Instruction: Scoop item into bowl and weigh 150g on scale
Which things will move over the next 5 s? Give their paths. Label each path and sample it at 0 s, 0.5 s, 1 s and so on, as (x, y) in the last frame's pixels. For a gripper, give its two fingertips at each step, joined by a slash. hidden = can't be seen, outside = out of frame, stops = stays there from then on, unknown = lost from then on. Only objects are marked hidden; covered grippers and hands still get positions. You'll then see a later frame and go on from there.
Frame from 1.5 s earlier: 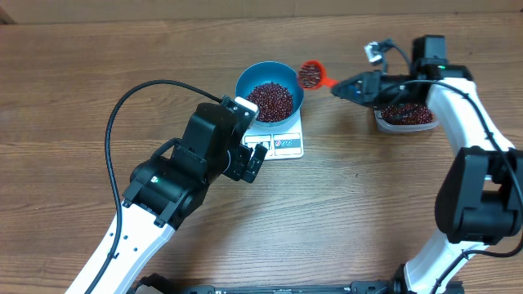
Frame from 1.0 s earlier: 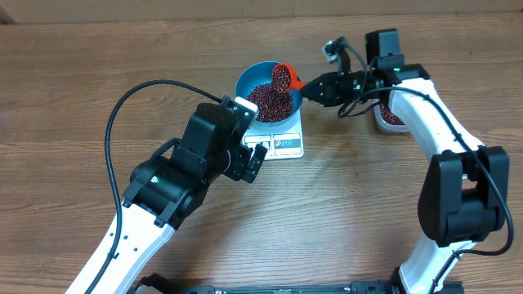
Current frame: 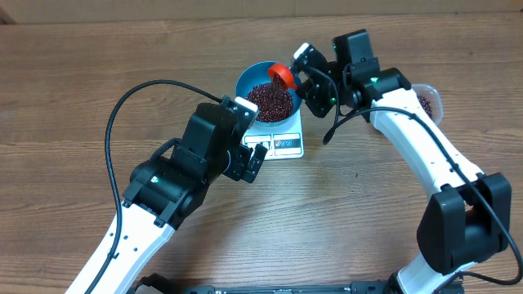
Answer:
red scoop with blue handle: (286, 78) (290, 69) (295, 59) (360, 66) (398, 77) (418, 89) (410, 101) (404, 103) (398, 107) (398, 114) (404, 114)
robot's right gripper: (299, 92)/(299, 92) (297, 90)/(297, 90) (305, 81)/(305, 81) (365, 80)/(365, 80) (416, 92)/(416, 92) (416, 114)/(416, 114) (409, 121)/(409, 121) (400, 126)/(400, 126) (387, 124)/(387, 124) (397, 128)/(397, 128) (408, 127)/(408, 127)

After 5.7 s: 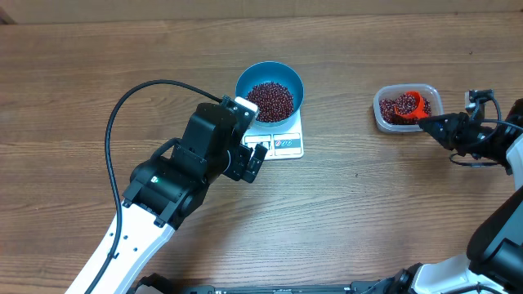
red scoop with blue handle: (414, 109) (409, 102) (393, 93) (341, 81) (299, 80) (287, 80) stops
robot's right gripper: (420, 122)/(420, 122) (417, 118)/(417, 118) (399, 111)/(399, 111) (353, 98)/(353, 98) (311, 95)/(311, 95) (302, 95)/(302, 95) (293, 104)/(293, 104) (296, 99)/(296, 99) stops

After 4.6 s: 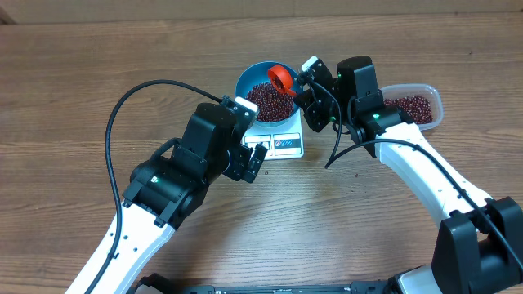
red scoop with blue handle: (284, 82) (284, 82) (289, 81) (357, 82) (421, 84) hidden (373, 76) (335, 79) (298, 83) (283, 87) (288, 97)
robot's right gripper: (297, 99)/(297, 99) (297, 99)/(297, 99) (304, 96)/(304, 96) (385, 89)/(385, 89) (425, 104)/(425, 104) (435, 107)/(435, 107) (356, 91)/(356, 91) (304, 104)/(304, 104) (295, 99)/(295, 99) stops

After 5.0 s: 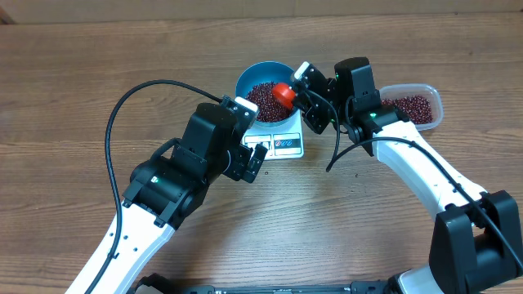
red scoop with blue handle: (288, 97) (290, 99) (287, 91) (285, 92) (284, 91) (277, 96) (263, 99) (261, 97) (266, 92) (272, 89) (275, 90)
robot's right gripper: (295, 101)/(295, 101) (294, 98)/(294, 98) (292, 90)/(292, 90) (290, 91)/(290, 91) (289, 92)/(289, 92) (283, 99)/(283, 99) (272, 95)/(272, 95) (271, 94)/(271, 94) (280, 89)/(280, 89) (287, 86)/(287, 86) (288, 83)/(288, 83)

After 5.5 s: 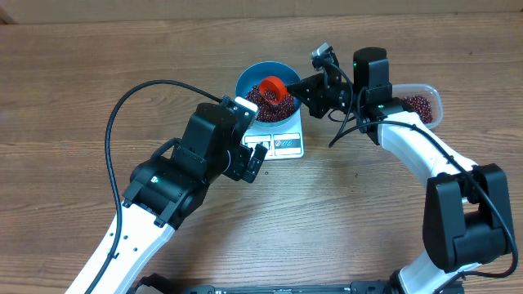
red scoop with blue handle: (278, 90) (280, 90) (282, 90) (284, 90) (284, 91) (294, 84) (304, 77) (344, 78) (403, 85) (433, 89) (431, 99)
robot's right gripper: (290, 87)/(290, 87) (293, 87)/(293, 87) (295, 88)/(295, 88) (295, 88)/(295, 88) (295, 89)/(295, 89) (292, 91)/(292, 91) (305, 76)/(305, 76) (384, 70)/(384, 70) (429, 87)/(429, 87) (440, 93)/(440, 93) (437, 94)/(437, 94)

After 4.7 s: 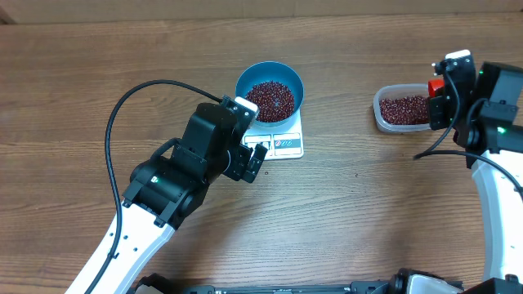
red scoop with blue handle: (438, 90) (426, 105) (408, 117) stops
robot's right gripper: (438, 94)/(438, 94) (432, 99)/(432, 99) (406, 103)/(419, 109) (391, 112)/(425, 128) (396, 117)/(434, 126) (409, 106)/(452, 110) stops

